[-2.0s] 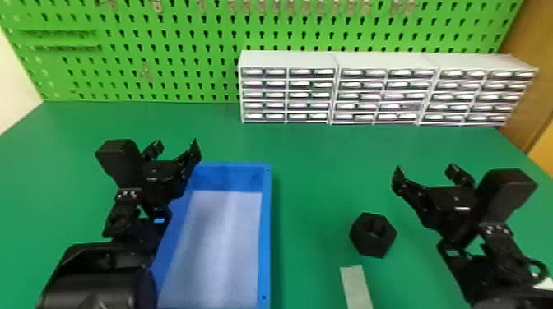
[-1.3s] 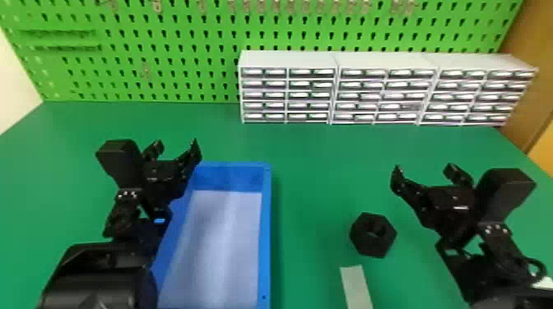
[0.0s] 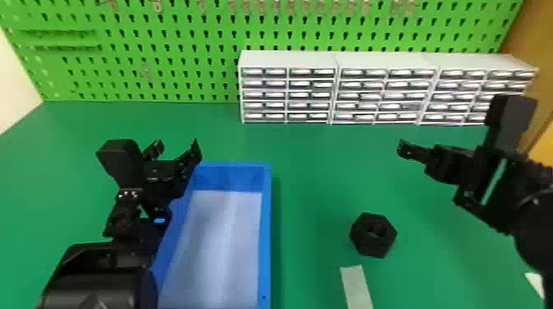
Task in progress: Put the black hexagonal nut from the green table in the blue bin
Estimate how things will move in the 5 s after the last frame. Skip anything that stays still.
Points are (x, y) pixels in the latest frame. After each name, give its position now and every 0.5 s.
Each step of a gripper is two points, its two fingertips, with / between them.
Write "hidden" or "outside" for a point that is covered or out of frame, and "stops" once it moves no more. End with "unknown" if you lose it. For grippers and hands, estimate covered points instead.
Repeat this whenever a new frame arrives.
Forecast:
black hexagonal nut: (373, 235) (373, 235) (373, 235) (373, 235) (373, 235) (373, 235) (373, 235) (374, 236) (378, 240) (382, 239) (384, 233)
robot's right gripper: (401, 143)/(441, 150) (412, 152)/(454, 159) (412, 159)/(456, 163) (400, 182)/(440, 188) (388, 204)/(426, 210) (378, 218)/(415, 224) (373, 227)/(410, 232) (378, 231)/(415, 237) (384, 238)/(407, 242) (389, 240)/(400, 242) (390, 235)/(400, 236)

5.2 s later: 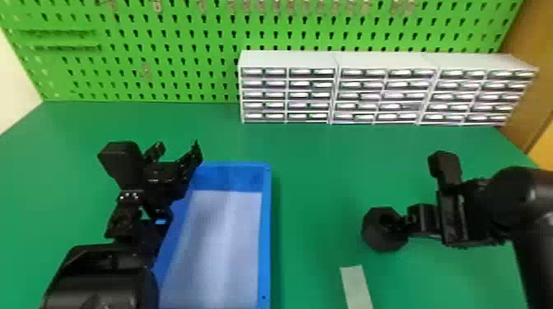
black hexagonal nut: (385, 229) (383, 201) (381, 173) (379, 148) (368, 135) (349, 133) (325, 136) (293, 145) (265, 161) (246, 179) (226, 198)
robot's left gripper: (166, 144)/(197, 143) (166, 144)/(197, 143) (165, 145)/(196, 144) (166, 145)/(197, 144) (166, 146)/(197, 144) (166, 146)/(197, 145) (166, 146)/(196, 145) (164, 145)/(195, 144) (163, 145)/(193, 144) (152, 142)/(183, 140) (137, 137)/(169, 135)
robot's right gripper: (390, 230)/(400, 232) (379, 207)/(387, 209) (383, 173)/(391, 175) (388, 144)/(397, 144) (379, 130)/(388, 130) (360, 129)/(370, 128) (334, 130)/(343, 129) (300, 139)/(309, 137) (266, 154)/(274, 152) (247, 173)/(255, 170) (231, 191)/(238, 187)

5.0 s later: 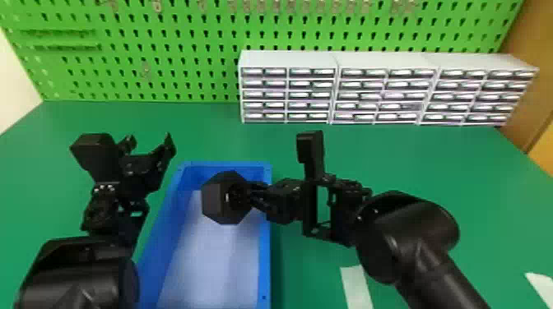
black hexagonal nut: (226, 198) (223, 212) (220, 217) (216, 211) (213, 204) (211, 200) stops
robot's left gripper: (137, 137)/(169, 135) (128, 135)/(160, 133) stops
robot's right gripper: (231, 191)/(238, 187) (224, 210)/(231, 206) (222, 215)/(239, 204) (232, 202)/(261, 186) (280, 156)/(309, 146) (341, 131)/(374, 128) (401, 124)/(441, 127) (430, 152)/(477, 156) (425, 166)/(476, 166) (415, 176)/(466, 173) (411, 175)/(462, 172)

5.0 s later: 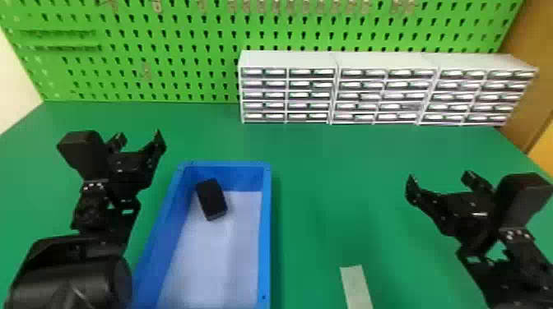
robot's right gripper: (411, 175)/(462, 172) (410, 173)/(461, 170) (409, 173)/(460, 169) (406, 174)/(456, 170) (403, 173)/(453, 169) (402, 174)/(451, 170) stops

